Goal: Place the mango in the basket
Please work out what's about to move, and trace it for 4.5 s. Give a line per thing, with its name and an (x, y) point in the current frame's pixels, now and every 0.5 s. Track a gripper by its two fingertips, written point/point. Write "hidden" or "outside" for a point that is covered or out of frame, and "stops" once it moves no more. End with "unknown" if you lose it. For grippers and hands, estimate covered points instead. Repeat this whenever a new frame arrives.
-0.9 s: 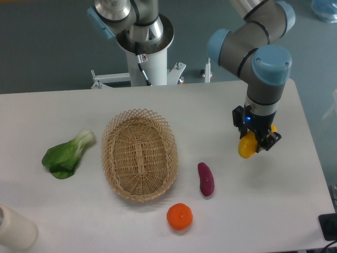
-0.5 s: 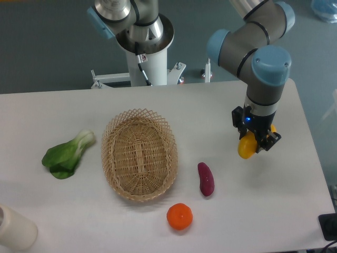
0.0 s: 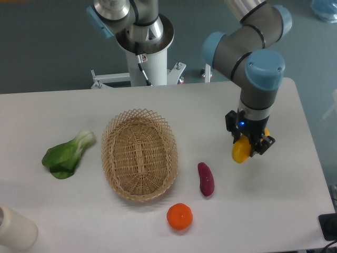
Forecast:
yellow mango: (250, 145) (199, 154) (152, 161) (142, 171) stops
gripper: (248, 152)/(239, 146) (204, 168)/(195, 161) (151, 168)/(144, 160) (148, 171)/(134, 156) (157, 172)/(138, 153) (206, 169)/(183, 152) (249, 157)/(223, 142) (275, 149)/(251, 132) (276, 150)/(251, 134) (275, 152)/(250, 135)

